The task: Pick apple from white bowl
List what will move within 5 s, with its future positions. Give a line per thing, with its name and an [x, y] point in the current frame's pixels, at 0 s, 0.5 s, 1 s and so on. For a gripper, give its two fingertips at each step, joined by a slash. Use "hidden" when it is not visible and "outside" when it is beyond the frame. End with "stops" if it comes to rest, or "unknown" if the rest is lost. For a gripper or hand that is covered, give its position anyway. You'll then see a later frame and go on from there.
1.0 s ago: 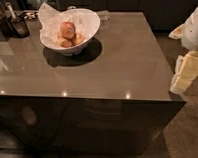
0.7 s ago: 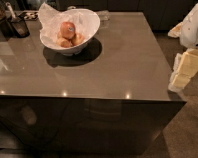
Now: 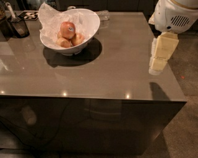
robot gripper: [154, 73]/[154, 54] [145, 66]/[145, 48] [121, 48]/[120, 31] [106, 37]/[104, 20] [101, 34]/[98, 17] [82, 27]/[79, 11] [76, 23]/[73, 8] [75, 27]/[73, 11] [75, 31]/[73, 15] [74, 35]/[73, 20] [73, 39]/[72, 24]

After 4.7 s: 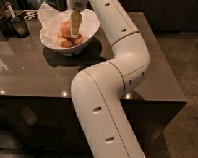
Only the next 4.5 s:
red apple with sticker: [68, 30] [68, 30] [68, 30] [68, 30] [68, 30] [68, 30] [68, 30] [67, 30] [66, 25] [63, 16]
robot gripper: [74, 37]/[73, 22] [73, 40]/[72, 25] [72, 43]/[71, 27] [72, 44]/[71, 29] [72, 45]/[71, 30] [71, 42]/[71, 31] [70, 39]/[70, 31] [70, 39]/[70, 31] [69, 35]/[68, 27] [66, 26]/[66, 18]

